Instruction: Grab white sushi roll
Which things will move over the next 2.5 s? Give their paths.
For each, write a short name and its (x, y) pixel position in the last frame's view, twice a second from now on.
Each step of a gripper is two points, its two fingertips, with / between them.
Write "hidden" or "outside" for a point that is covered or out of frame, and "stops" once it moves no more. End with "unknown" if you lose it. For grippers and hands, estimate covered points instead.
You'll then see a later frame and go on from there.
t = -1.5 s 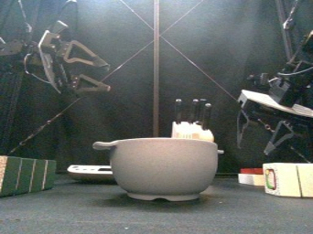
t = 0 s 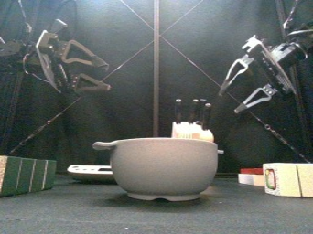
right gripper: (220, 95)/(236, 112) (246, 111)/(256, 121) (271, 126)/(275, 130) (287, 148)/(293, 154) (291, 164)/(299, 171) (290, 168)/(300, 175)

